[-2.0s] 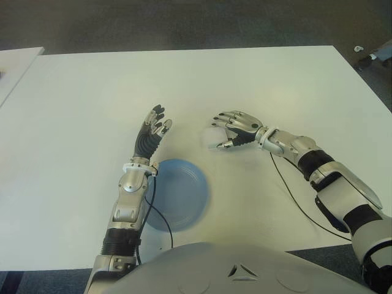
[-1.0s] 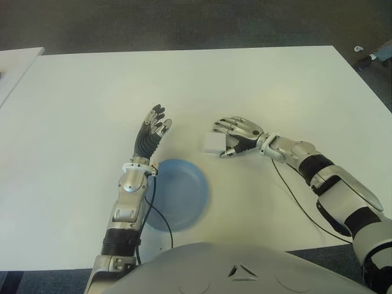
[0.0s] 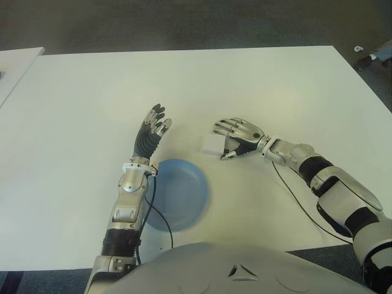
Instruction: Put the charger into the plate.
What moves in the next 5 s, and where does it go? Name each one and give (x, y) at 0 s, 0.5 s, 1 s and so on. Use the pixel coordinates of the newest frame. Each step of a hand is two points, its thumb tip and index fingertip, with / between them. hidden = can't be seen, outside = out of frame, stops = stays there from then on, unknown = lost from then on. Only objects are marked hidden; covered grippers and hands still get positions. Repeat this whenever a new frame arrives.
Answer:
white charger: (214, 145) (213, 145) (210, 148) (207, 151) stops
right robot hand: (221, 159)/(213, 130) (220, 159)/(212, 132) (218, 162)/(210, 135) (217, 163)/(209, 136) (218, 161)/(211, 133) (219, 161)/(211, 133) (217, 162)/(210, 134) (215, 162)/(210, 134) (214, 162)/(210, 134) (213, 159)/(213, 132) (211, 158)/(214, 133)

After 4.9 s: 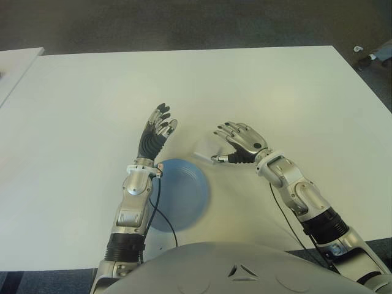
left robot hand: (176, 120)/(164, 104) (176, 121)/(165, 104) (177, 120)/(166, 103) (178, 119)/(166, 103) (178, 119)/(167, 102) (179, 119)/(167, 102) (180, 118)/(168, 101) (183, 118)/(171, 100) stops
right robot hand: (211, 158)/(214, 132) (210, 159)/(215, 135) (209, 161)/(214, 137) (208, 163)/(213, 139) (207, 164)/(212, 139) (205, 165)/(211, 140) (203, 166)/(209, 141) (202, 167)/(207, 142) (202, 170)/(205, 143) (200, 169)/(203, 141) (199, 167)/(203, 139)

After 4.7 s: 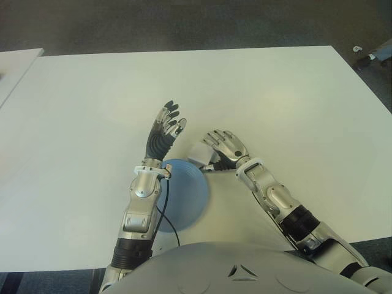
white charger: (201, 154) (200, 153) (200, 151) (201, 148) (203, 144) (205, 141) (208, 139) (210, 135) (210, 133) (209, 133) (207, 134)
right robot hand: (200, 168)/(203, 140) (199, 166)/(203, 138) (198, 164)/(203, 136) (198, 161)/(205, 135) (199, 157)/(209, 134) (201, 154)/(211, 132) (202, 151)/(214, 129) (205, 148)/(215, 123) (207, 146)/(216, 118) (205, 145)/(215, 120) (204, 147)/(213, 123)

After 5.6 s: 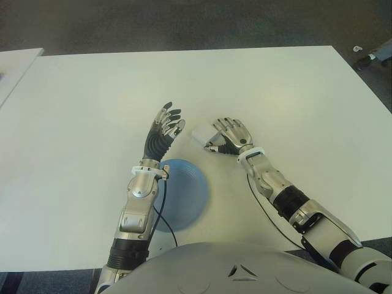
white charger: (205, 134) (205, 134) (204, 132) (204, 131) (204, 131) (203, 131) (203, 131) (202, 132) (200, 133) (198, 134) (197, 134)

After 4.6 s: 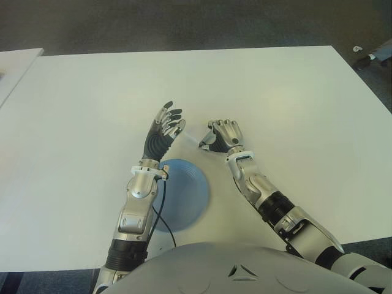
right robot hand: (199, 147)/(209, 127) (199, 147)/(208, 126) (205, 130)/(216, 109) (205, 122)/(216, 101) (204, 124)/(216, 102) (204, 125)/(217, 103) (201, 136)/(207, 107) (198, 143)/(199, 113) (196, 144)/(194, 118) (195, 142)/(191, 118) (191, 139)/(186, 115)

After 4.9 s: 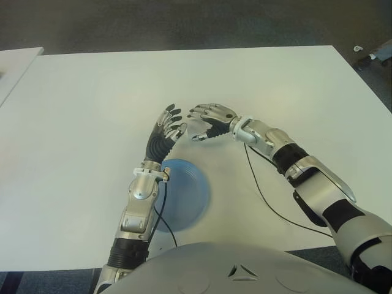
white charger: (197, 128) (192, 127) (189, 126) (188, 126) (187, 126) (188, 127) (191, 127) (195, 127) (196, 127) stops
right robot hand: (192, 139)/(187, 116) (186, 138)/(183, 113) (183, 137)/(179, 112) (182, 137)/(179, 112) (181, 137)/(178, 114) (180, 140)/(177, 117) (184, 139)/(181, 117) (188, 138)/(185, 116) (190, 137)/(188, 115) (191, 136)/(189, 114) (194, 137)/(192, 116)

